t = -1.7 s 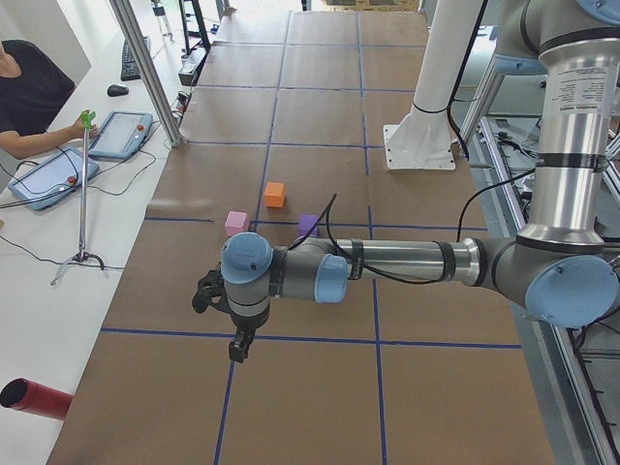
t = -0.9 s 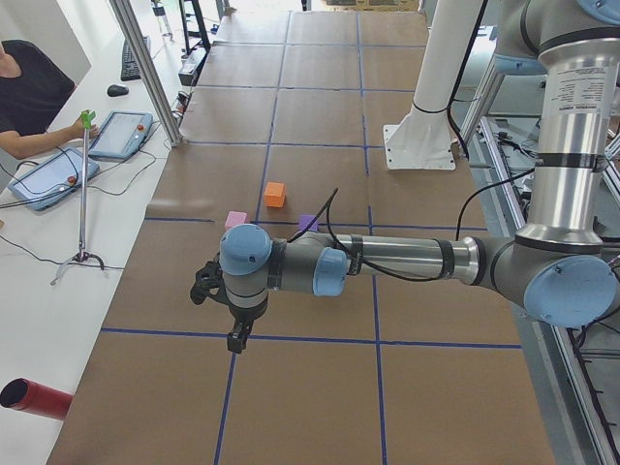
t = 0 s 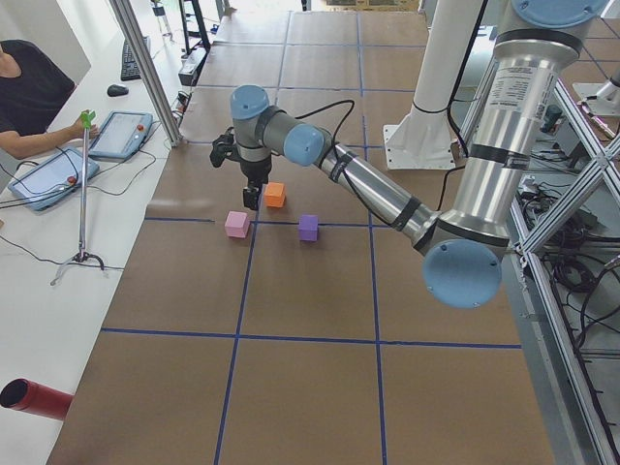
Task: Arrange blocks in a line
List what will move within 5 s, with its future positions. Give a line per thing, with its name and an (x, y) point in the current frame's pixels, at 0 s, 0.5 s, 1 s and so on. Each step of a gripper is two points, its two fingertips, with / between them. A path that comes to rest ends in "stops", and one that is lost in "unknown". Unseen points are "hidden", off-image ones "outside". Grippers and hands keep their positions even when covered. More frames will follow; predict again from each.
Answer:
robot's left gripper: (254, 211)/(264, 187) (272, 186)/(279, 164) (280, 184)/(285, 163) (282, 185)/(286, 165) (282, 193)/(286, 173) (278, 200)/(282, 181) (275, 202)/(279, 183) (273, 200)/(276, 181) (274, 203)/(277, 184) (276, 204)/(279, 187) (272, 197)/(274, 185)

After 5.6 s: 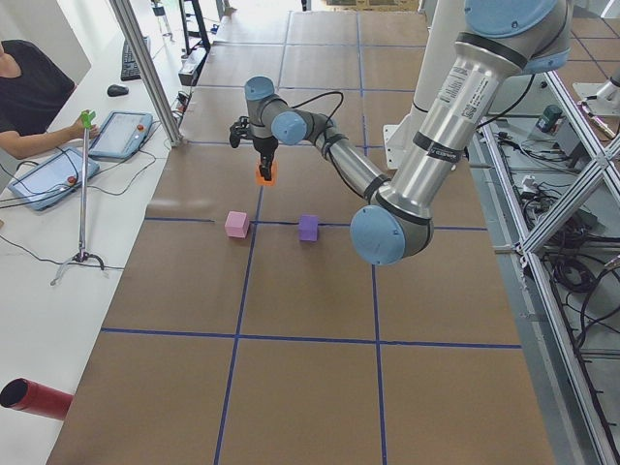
orange block: (266, 173) (265, 193) (263, 212) (263, 223) (266, 224) (268, 226) stops
robot's left gripper: (268, 181)/(271, 170) (267, 200)/(271, 188) (263, 224)/(267, 211) (263, 231)/(267, 219) (268, 232)/(271, 219) (270, 233)/(273, 221) (270, 234)/(273, 221) (272, 233)/(275, 220) (270, 236)/(275, 216) (270, 232)/(276, 211) (267, 217)/(272, 196)

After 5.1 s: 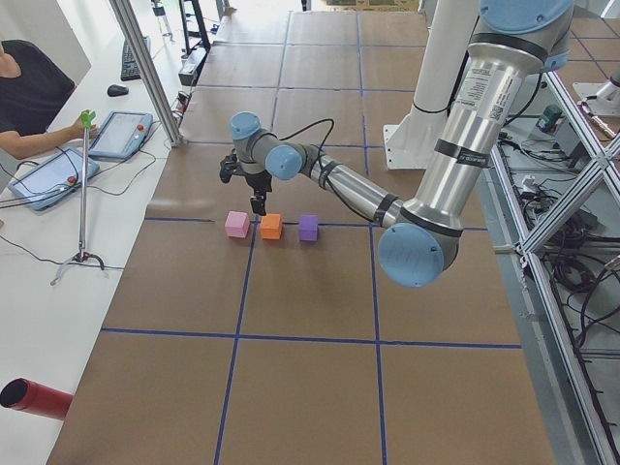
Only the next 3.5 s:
robot's left gripper: (262, 215)/(269, 194) (233, 246)/(247, 222) (243, 322)/(262, 290) (256, 359)/(274, 325) (255, 370)/(272, 335) (253, 365)/(269, 330) (255, 365)/(270, 330) (263, 368)/(275, 331)

